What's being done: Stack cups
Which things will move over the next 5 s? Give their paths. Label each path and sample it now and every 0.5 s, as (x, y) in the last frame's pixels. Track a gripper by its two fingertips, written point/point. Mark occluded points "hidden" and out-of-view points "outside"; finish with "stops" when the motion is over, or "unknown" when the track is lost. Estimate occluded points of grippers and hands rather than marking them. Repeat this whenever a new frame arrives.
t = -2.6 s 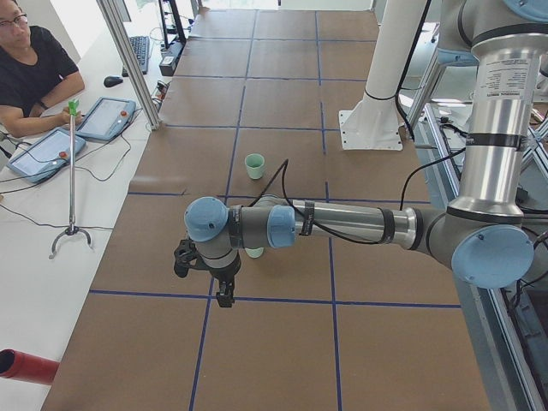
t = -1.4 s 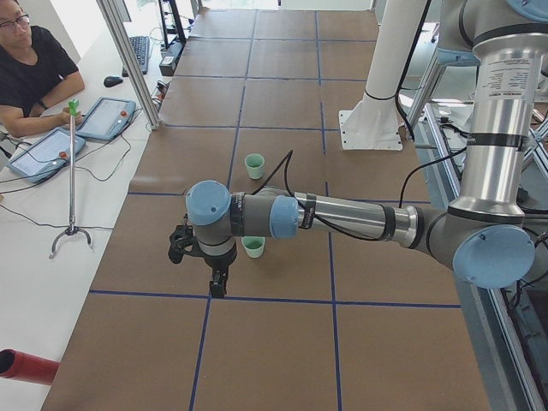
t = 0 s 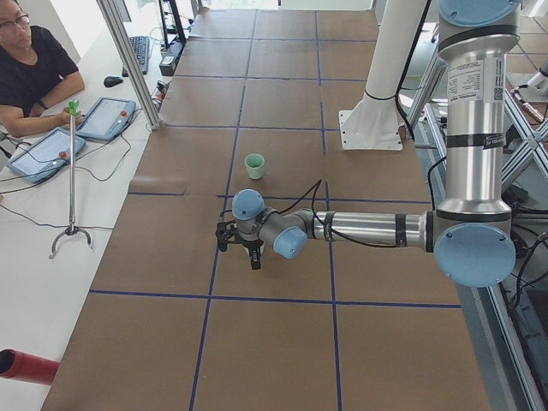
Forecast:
light green cup: (253, 245) (251, 226) (248, 208) (246, 186) (246, 160) (247, 157) (249, 155) (251, 159) (253, 162) hidden hidden
robot gripper: (256, 269)/(257, 253) (256, 247)/(256, 234) (257, 225)/(255, 215) (257, 200)/(254, 191) (256, 170)/(254, 163) (258, 163)/(255, 157) (259, 158)/(256, 152) (262, 160)/(257, 153) (264, 162)/(259, 153) (258, 184)/(255, 174) (243, 229)/(245, 217)

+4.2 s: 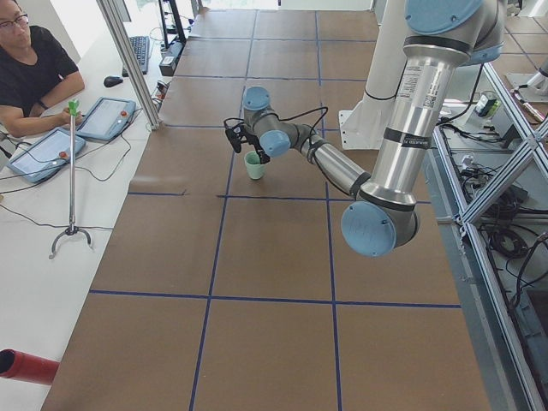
robot gripper: (265, 163)/(259, 153) (251, 202)/(251, 192) (236, 258)/(238, 245) (230, 296)/(232, 282) (232, 312)/(235, 298) (233, 317)/(235, 303) (233, 317)/(235, 303) (233, 317)/(235, 302) (234, 313)/(236, 298) (235, 308)/(237, 294) (235, 304)/(238, 290)

